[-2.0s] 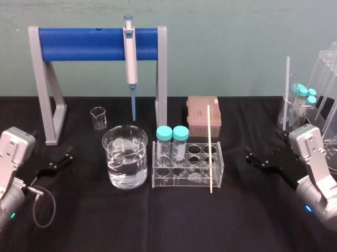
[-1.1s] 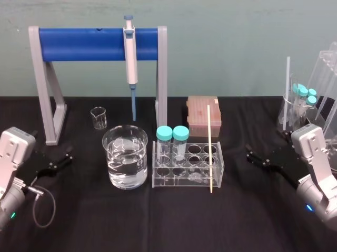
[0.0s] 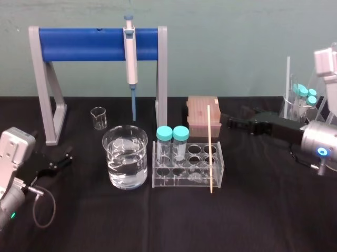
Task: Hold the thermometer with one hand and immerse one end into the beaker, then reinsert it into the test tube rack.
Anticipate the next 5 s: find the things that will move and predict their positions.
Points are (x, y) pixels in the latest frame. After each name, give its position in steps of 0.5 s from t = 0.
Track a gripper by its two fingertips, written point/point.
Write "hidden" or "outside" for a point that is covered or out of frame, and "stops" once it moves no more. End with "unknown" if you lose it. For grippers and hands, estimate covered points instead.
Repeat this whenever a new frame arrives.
thin wooden stick (thermometer): (210, 149) (210, 149) (210, 149) (210, 149) (210, 149) (209, 149) (209, 147) (210, 141) (216, 120) (208, 92) (170, 75)
robot's right gripper: (220, 115)/(239, 109) (202, 117)/(220, 112) (193, 118)/(212, 113) (192, 119)/(209, 113) (194, 117)/(207, 114) (200, 116)/(204, 115) (203, 116)/(204, 116) (205, 110)/(206, 109) (213, 91)/(214, 90) (219, 53)/(220, 52) (178, 28)/(179, 27)

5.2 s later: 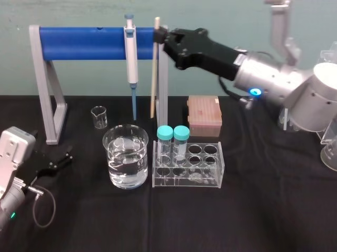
thin wooden stick (thermometer): (155, 68) (130, 82) (124, 99) (122, 111) (122, 116) (123, 122) stops
robot's right gripper: (152, 33)/(153, 32) (124, 49)/(125, 48) (117, 68)/(118, 67) (113, 81)/(115, 80) (113, 86)/(114, 85) (115, 93)/(116, 92) stops

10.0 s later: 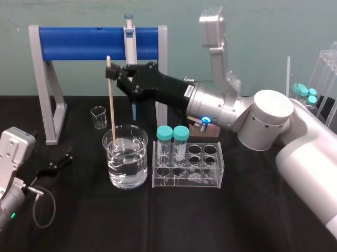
thin wooden stick (thermometer): (112, 100) (133, 77) (161, 56) (194, 76) (220, 94) (218, 104) (216, 113) (214, 123) (213, 129) (211, 135) (209, 140)
robot's right gripper: (105, 70)/(106, 69) (119, 37)/(121, 35) (159, 20)/(161, 18) (205, 38)/(207, 37) (223, 61)/(225, 61) (217, 79)/(219, 78) (217, 87)/(219, 87) (211, 91)/(213, 90) (207, 100)/(209, 99) (206, 108)/(208, 107) (204, 111)/(206, 110)

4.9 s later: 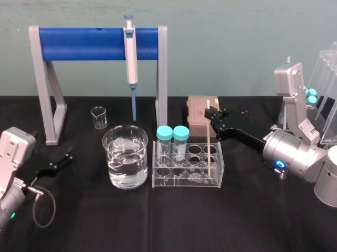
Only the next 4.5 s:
thin wooden stick (thermometer): (209, 140) (209, 141) (208, 143) (209, 144) (211, 146) stops
robot's right gripper: (205, 110)/(206, 109) (203, 112)/(205, 111) (203, 113)/(204, 112) (199, 113)/(206, 109) (193, 116)/(210, 106) (190, 118)/(213, 104) (185, 82)/(212, 69) (229, 69)/(262, 67) (229, 102)/(258, 101) (230, 100)/(259, 99)

